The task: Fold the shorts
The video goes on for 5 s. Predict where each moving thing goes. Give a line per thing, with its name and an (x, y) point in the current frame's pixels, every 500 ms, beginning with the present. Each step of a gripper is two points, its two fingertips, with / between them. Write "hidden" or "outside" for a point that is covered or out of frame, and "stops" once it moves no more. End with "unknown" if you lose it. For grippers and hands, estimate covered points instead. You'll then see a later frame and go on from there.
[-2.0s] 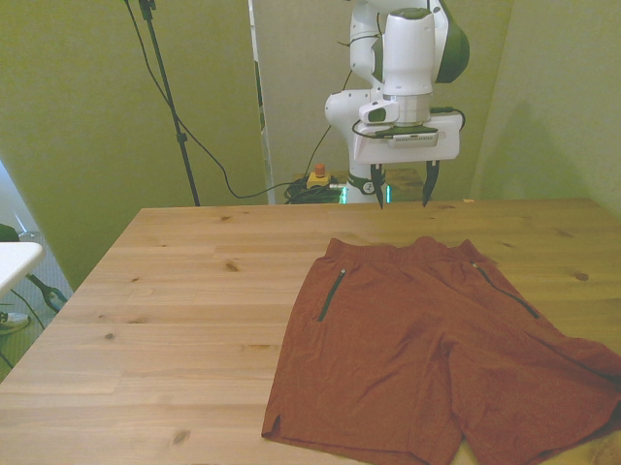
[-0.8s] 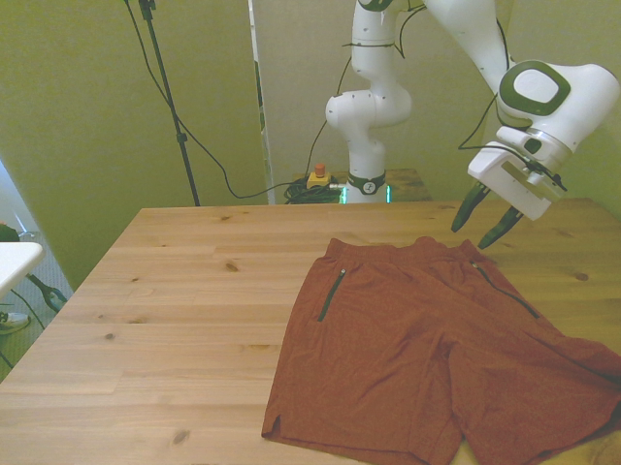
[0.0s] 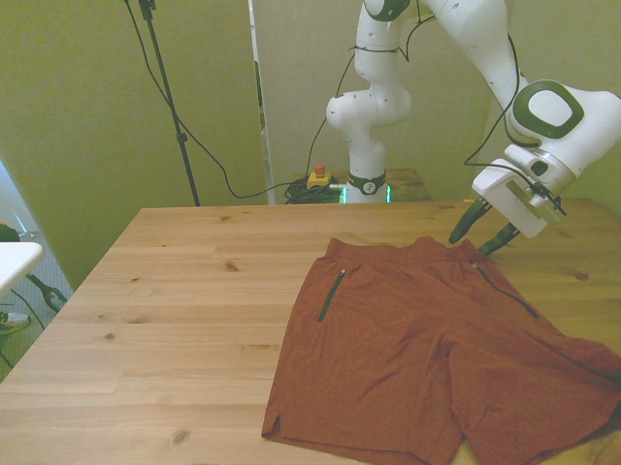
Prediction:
rust-red shorts: (431, 359) (431, 359) (431, 359) (437, 356) (445, 352) (434, 346) (419, 342) (410, 343) stops
gripper: (454, 240)/(476, 256) (453, 243)/(474, 258) (460, 250)/(469, 257) (472, 242)/(472, 242) (482, 222)/(482, 222) (440, 212)/(440, 212) (382, 212)/(382, 212) (346, 218)/(346, 218) (333, 242)/(339, 241) (359, 222)/(381, 221) (428, 228)/(459, 233)

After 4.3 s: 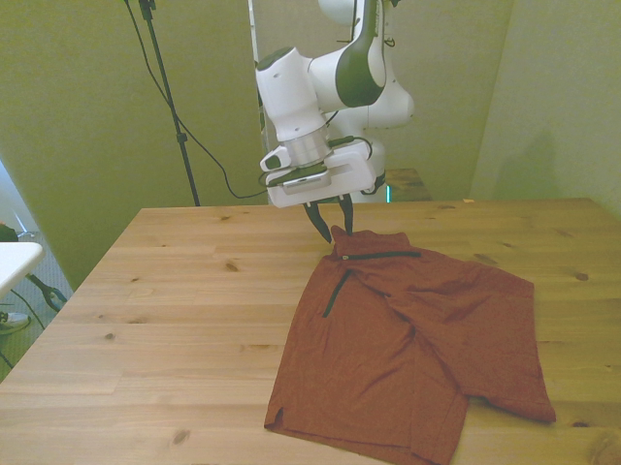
rust-red shorts: (407, 345) (407, 345) (407, 345) (407, 345) (407, 345) (407, 346) (406, 345) (403, 344) (401, 343) (370, 358) (361, 355)
gripper: (332, 237)/(347, 235) (409, 218)/(439, 219) (476, 253)/(496, 260) (499, 273)/(517, 279) (469, 283)/(493, 292) (489, 293)/(507, 299) (492, 298)/(502, 301) (502, 298)/(502, 298) (455, 274)/(455, 274) (334, 286)/(334, 286) (264, 280)/(264, 280)

